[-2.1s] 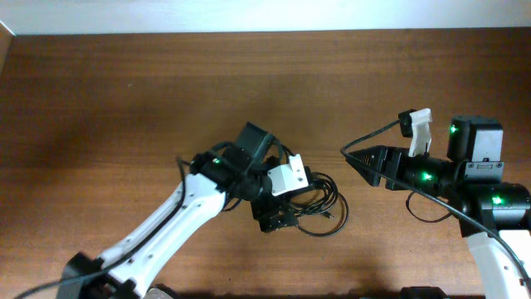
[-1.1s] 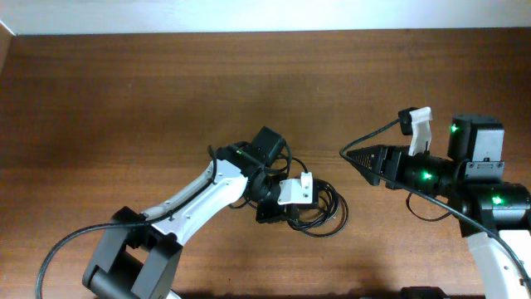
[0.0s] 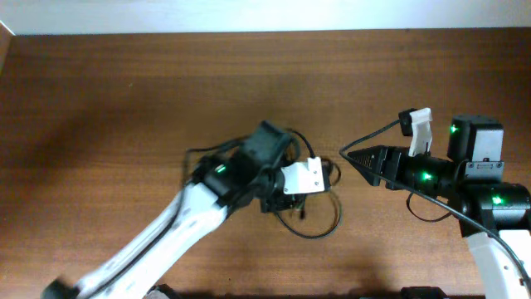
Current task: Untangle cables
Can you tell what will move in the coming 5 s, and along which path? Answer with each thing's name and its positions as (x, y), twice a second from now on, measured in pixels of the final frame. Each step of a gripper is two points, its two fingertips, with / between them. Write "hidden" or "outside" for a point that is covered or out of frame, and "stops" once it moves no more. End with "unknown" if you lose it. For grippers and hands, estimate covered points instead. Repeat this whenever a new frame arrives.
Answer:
black cable with large plugs: (308, 202) (305, 183) (307, 178) (308, 173) (301, 178) (303, 189) (301, 189) (300, 189) (291, 178) (277, 171) (280, 196)
thin black cable: (312, 176) (312, 156) (324, 152) (335, 147) (331, 148) (328, 150) (323, 149) (322, 148) (306, 136) (290, 126) (306, 148)
black cable with silver plug: (315, 179) (314, 158) (326, 154) (337, 149) (333, 150) (329, 154) (325, 152) (324, 152) (308, 139) (292, 129) (309, 151)
robot's left gripper: (300, 187)/(300, 187) (304, 163)/(304, 163) (316, 166)/(316, 166) (328, 151)/(328, 151) (325, 143)/(325, 143) (322, 171)/(328, 183) (317, 172)/(321, 178) (324, 160)/(332, 176) (310, 142)/(310, 142) (306, 140)/(306, 140) (303, 155)/(303, 155)
robot's right gripper: (349, 157)/(370, 157) (343, 161)/(359, 159) (340, 163)/(354, 160) (315, 173)/(326, 157) (320, 169)/(320, 169) (321, 161)/(321, 161) (321, 160)/(321, 160) (319, 164)/(319, 164) (317, 169)/(320, 160) (315, 179)/(321, 154) (323, 158)/(323, 158)

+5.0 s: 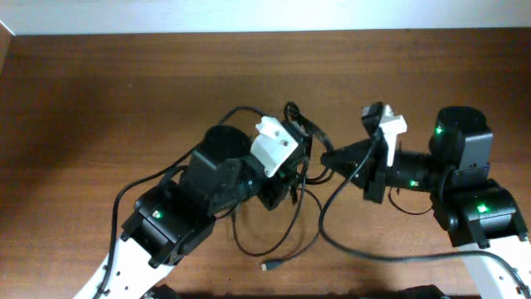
black cable with large plugs: (280, 196) (280, 189) (257, 161) (259, 161) (258, 157) (257, 151) (268, 165) (292, 183) (316, 200) (330, 211) (331, 211)
thin black cable: (306, 148) (348, 144) (357, 140) (350, 158) (347, 161) (346, 160) (348, 168) (347, 178) (346, 188) (343, 192) (339, 189)
black cable with silver plug: (309, 151) (347, 149) (353, 145) (346, 162) (344, 165) (344, 164) (345, 173) (346, 183) (346, 193) (345, 198) (342, 195)
robot's left gripper: (303, 155)/(303, 155) (230, 164)/(230, 164) (187, 154)/(187, 154) (189, 145)/(189, 145) (248, 140)/(248, 140) (191, 130)/(191, 130) (155, 136)/(211, 142) (209, 150)/(258, 170) (293, 123)/(325, 165) (294, 116)/(323, 159) (319, 129)/(319, 130)
robot's right gripper: (323, 158)/(323, 158) (397, 125)/(397, 125) (410, 124)/(410, 124) (397, 150)/(397, 150) (396, 154)/(396, 154) (397, 154)/(397, 154) (397, 155)/(397, 155) (394, 155)/(395, 155) (375, 164)/(375, 164) (356, 175)/(356, 175) (343, 185)/(343, 185)

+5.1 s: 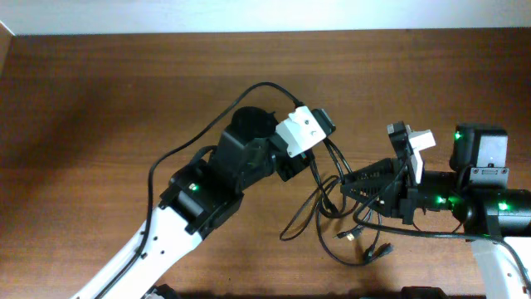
black cable with large plugs: (331, 211) (285, 189) (251, 178) (261, 207) (268, 201) (277, 197) stops
thin black cable: (338, 189) (287, 160) (252, 148) (270, 188) (286, 171) (300, 153) (265, 138) (236, 136) (241, 148) stops
black cable with silver plug: (341, 194) (290, 166) (255, 152) (275, 190) (290, 175) (303, 159) (268, 142) (239, 139) (244, 152) stops
robot's left gripper: (317, 128)/(317, 128) (254, 105)/(254, 105) (189, 100)/(189, 100) (235, 157)/(235, 157) (251, 106)/(251, 106) (284, 105)/(284, 105) (202, 86)/(202, 86) (174, 104)/(195, 106) (186, 127)/(229, 136) (225, 159)/(259, 173) (206, 154)/(243, 162)
robot's right gripper: (342, 187)/(342, 181) (339, 188)/(349, 168) (339, 188)/(349, 171) (339, 188)/(349, 171) (338, 185)/(354, 162) (305, 205)/(311, 162) (288, 245)/(278, 192) (281, 206)/(299, 169) (301, 205)/(331, 179) (303, 204)/(336, 189) (303, 204)/(328, 193)

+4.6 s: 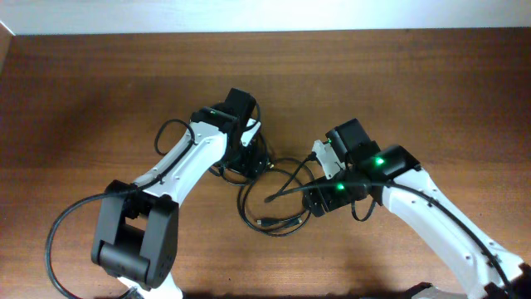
black cable with large plugs: (277, 196) (277, 196) (277, 196) (290, 201) (369, 143) (444, 125) (494, 137) (503, 137) (524, 179) (522, 170) (520, 148)
robot's left gripper: (222, 158)/(256, 172) (206, 154)/(243, 162) stops
robot's right gripper: (305, 205)/(334, 192) (303, 205)/(327, 195) (295, 211)/(315, 204) (313, 215)/(313, 215) (403, 126)/(403, 126) (520, 103)/(520, 103) outside outside outside outside outside

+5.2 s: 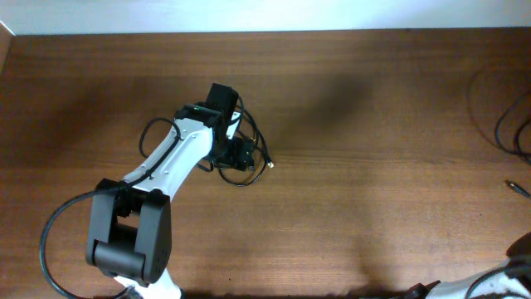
black cable with large plugs: (518, 140) (517, 139) (514, 133) (514, 130) (513, 126) (512, 126) (511, 125) stops
thin black cable: (242, 149) (242, 149) (242, 149) (234, 143) (227, 136) (227, 136) (226, 136) (316, 92) (415, 66) (463, 93) (485, 149)
black cable with silver plug: (245, 154) (245, 154) (245, 154) (239, 155) (234, 157) (234, 157) (236, 156) (272, 141) (283, 136) stops
robot's left gripper: (206, 155)/(243, 163) (206, 155)/(243, 163) (207, 152)/(243, 162) (170, 148)/(205, 150) stops
robot's right gripper: outside (478, 76)/(513, 90) (342, 129)/(377, 128) (269, 165)/(299, 163) (249, 175)/(271, 178) (253, 166)/(270, 169) (255, 168)/(255, 168) (329, 104)/(329, 104) (425, 68)/(425, 68) (529, 108)/(529, 108) outside

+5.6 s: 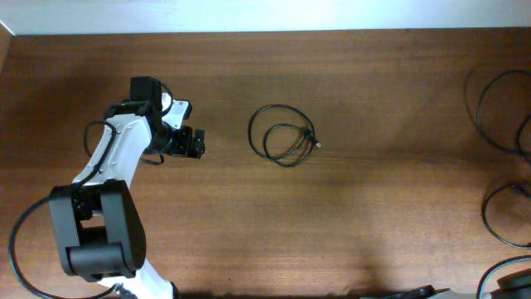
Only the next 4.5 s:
thin black cable: (510, 215) (510, 215) (512, 224) stops
black cable with silver plug: (283, 136) (283, 136) (283, 136) (283, 136) (283, 136) (283, 136) (275, 134) (292, 122) (386, 109) (473, 134)
robot's right gripper: outside outside (480, 122)/(505, 151) (344, 132)/(373, 141) (290, 145)/(320, 151) (283, 151)/(313, 162) (276, 137)/(305, 148) (292, 139)/(292, 139) (417, 132)/(417, 132) (479, 160)/(480, 163)

